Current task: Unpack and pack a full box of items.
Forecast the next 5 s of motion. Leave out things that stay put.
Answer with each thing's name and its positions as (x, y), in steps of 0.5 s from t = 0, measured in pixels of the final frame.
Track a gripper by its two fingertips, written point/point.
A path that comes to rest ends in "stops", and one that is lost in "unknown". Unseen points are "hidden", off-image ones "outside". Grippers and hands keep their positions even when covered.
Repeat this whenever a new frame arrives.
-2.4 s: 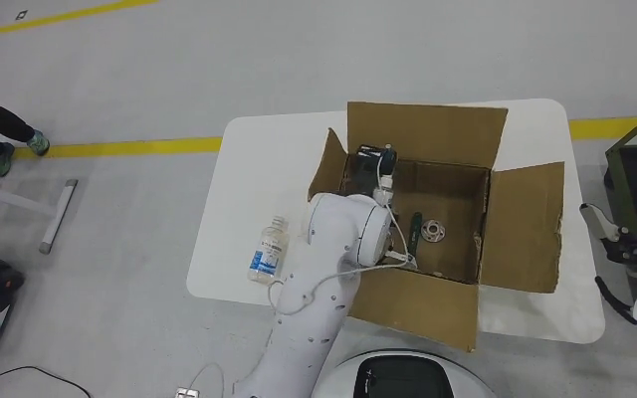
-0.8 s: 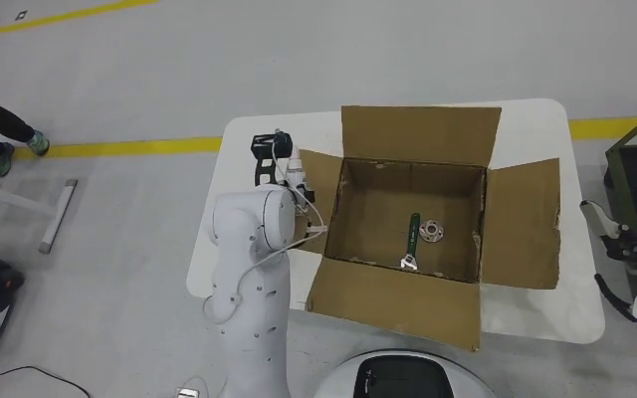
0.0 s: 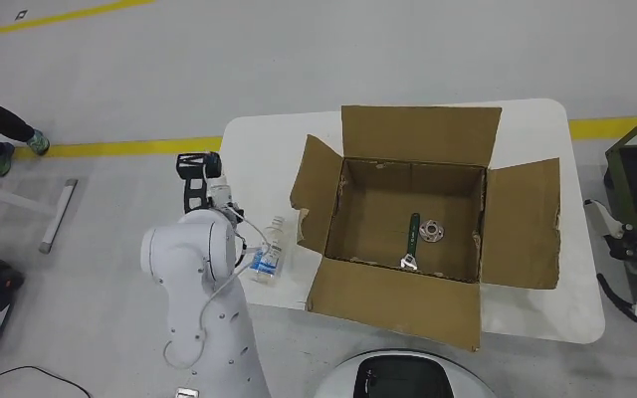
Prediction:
small white bottle: (222, 200) (230, 225) hidden hidden hidden (240, 239) stops
robot's left gripper: (214, 209)/(233, 208) (219, 233)/(236, 234) (220, 232)/(236, 236) (227, 233)/(242, 236) (228, 242)/(242, 246) (207, 231)/(257, 244) (185, 213)/(245, 224) stops
robot's right gripper: (580, 207)/outside (580, 207)/outside (580, 207)/outside (580, 207)/outside (580, 207)/outside (581, 205)/outside (529, 192)/(618, 146) (432, 195)/(511, 154) (425, 197)/(502, 156) (390, 192)/(459, 179) (386, 193)/(454, 178)

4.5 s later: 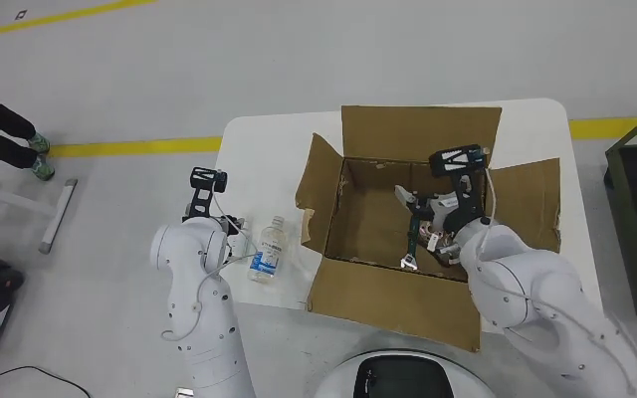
robot's right gripper: (390, 192)/(459, 179) (386, 193)/(454, 178) (377, 203)/(442, 194) (375, 223)/(435, 214) (373, 231)/(431, 224) (366, 238)/(421, 228) (376, 244)/(426, 238) (386, 241)/(426, 237) (392, 242)/(423, 240) (393, 242)/(425, 240) (392, 241)/(429, 240)

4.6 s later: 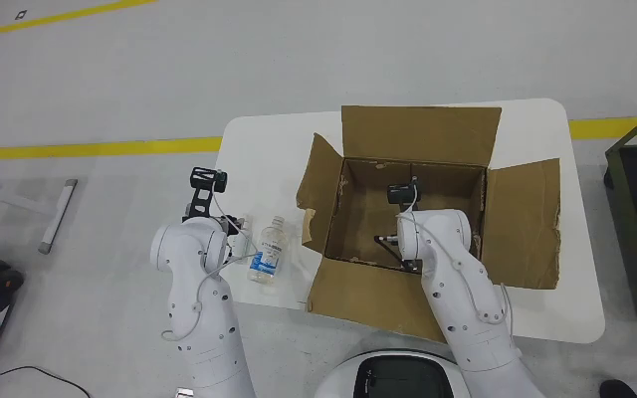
green-handled adjustable wrench: (412, 243) (412, 243) (412, 243) (412, 242) (413, 241) (412, 240) (408, 230) (408, 211) (417, 200) (478, 171) (576, 168)
robot's right gripper: (393, 242)/(424, 240) (395, 240)/(429, 239) (398, 243)/(426, 242) (399, 244)/(424, 243) (399, 245)/(422, 244) (410, 245)/(411, 244) (403, 237)/(405, 236) (406, 208)/(407, 209) (412, 200)/(414, 200) (444, 170)/(445, 171) (608, 144)/(609, 145)

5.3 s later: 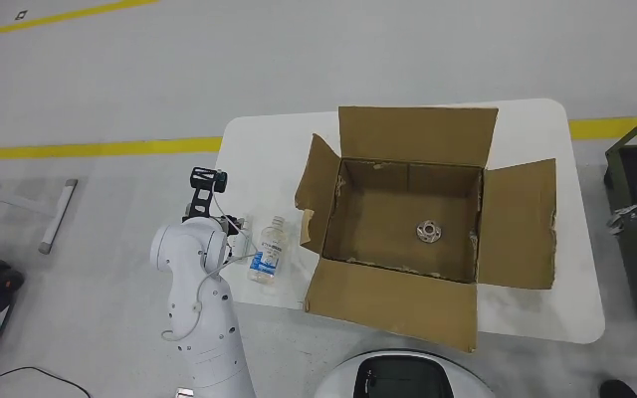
green-handled adjustable wrench: (633, 209) (590, 245) (560, 274) (547, 280) (539, 280) (539, 280) hidden hidden hidden hidden (539, 280)
robot's right gripper: outside (587, 244)/(589, 245) (554, 274)/(556, 274) (530, 277)/(564, 278) (624, 201)/(635, 204) (510, 144)/(511, 144) (445, 208)/(445, 207) (415, 225)/(461, 207) (402, 232)/(463, 207) (400, 232)/(454, 205) (413, 229)/(443, 213)

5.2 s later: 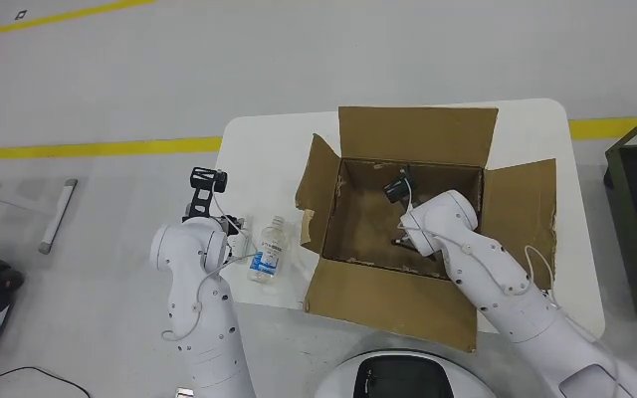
round metal flange: hidden hidden hidden hidden (443, 218) (526, 211) (610, 204) (592, 226) (575, 249) (560, 267) (560, 267)
robot's right gripper: (410, 233)/(447, 214) (416, 233)/(441, 220) (419, 233)/(434, 225) (410, 223)/(420, 218) (399, 208)/(409, 204) (495, 180)/(503, 178) (611, 196)/(623, 199) (609, 249)/(623, 254) (563, 259)/(578, 262) (549, 256)/(580, 262) (571, 209)/(624, 230)

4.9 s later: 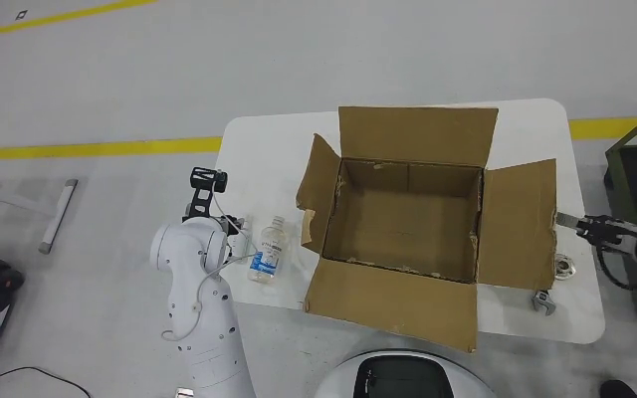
open cardboard box: (409, 220) (409, 220) (407, 218) (406, 210) (412, 204) stops
robot's left gripper: (185, 214)/(245, 224) (185, 214)/(245, 224) (185, 214)/(245, 224) (185, 214)/(245, 224) (185, 214)/(245, 224) (185, 214)/(245, 224) (185, 214)/(245, 224) (186, 214)/(245, 224) (186, 214)/(245, 224) (235, 221)/(282, 253) (235, 224)/(284, 253)
robot's right gripper: (551, 216)/(610, 236) (588, 217)/(594, 224) (526, 205)/(536, 210) (516, 176)/(516, 176) (519, 155)/(530, 165) (550, 143)/(608, 147) (549, 150)/(613, 155) (609, 129)/outside (621, 133)/(632, 133) (633, 130)/(634, 130) (629, 133)/(630, 133)

